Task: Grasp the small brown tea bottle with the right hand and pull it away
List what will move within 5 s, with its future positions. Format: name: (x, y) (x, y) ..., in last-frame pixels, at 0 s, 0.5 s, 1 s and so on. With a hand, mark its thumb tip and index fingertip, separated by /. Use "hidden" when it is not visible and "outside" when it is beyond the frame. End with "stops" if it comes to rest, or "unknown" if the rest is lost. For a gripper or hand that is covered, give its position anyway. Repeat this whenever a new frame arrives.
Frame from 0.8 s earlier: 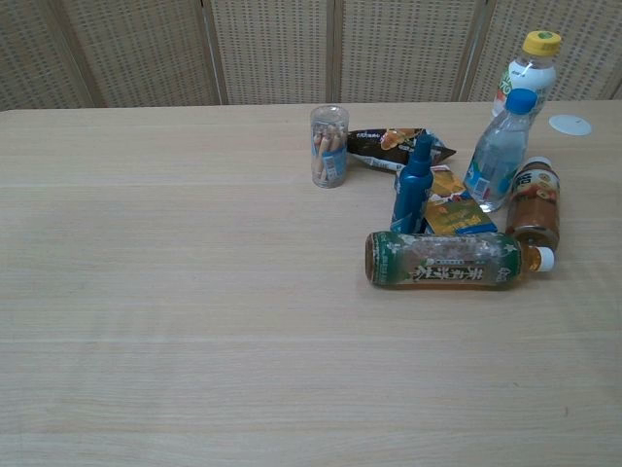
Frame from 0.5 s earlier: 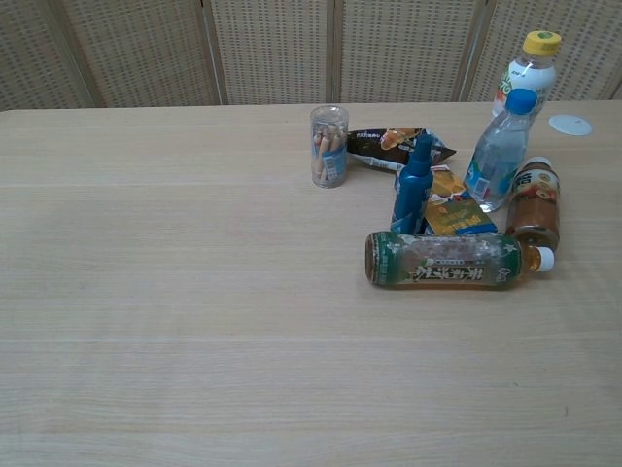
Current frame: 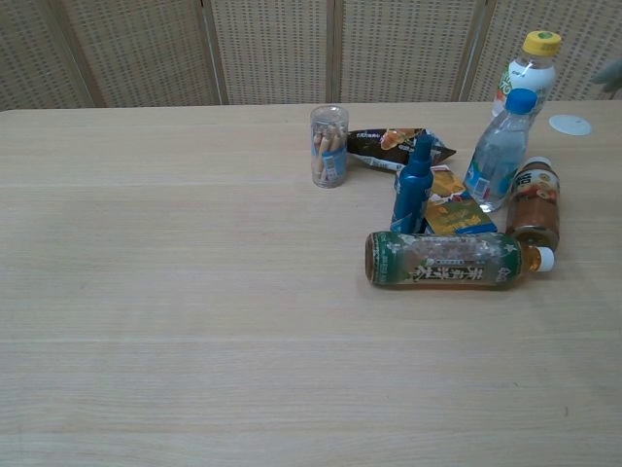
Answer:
small brown tea bottle: (534, 204) (534, 204) (533, 204) (534, 205) (569, 220) (608, 233) (620, 237) (620, 253) (620, 246) (603, 152) (579, 54)
five-fingered robot hand: (620, 119)/(592, 81) (620, 162)/(551, 129) (610, 199)/(529, 169) (618, 212)/(536, 182) (620, 197)/(602, 161) (620, 202)/(597, 161) (620, 243)/(582, 198) (620, 270)/(602, 230) (620, 272)/(595, 224) (600, 190)/(570, 115) (562, 88)/(552, 26)

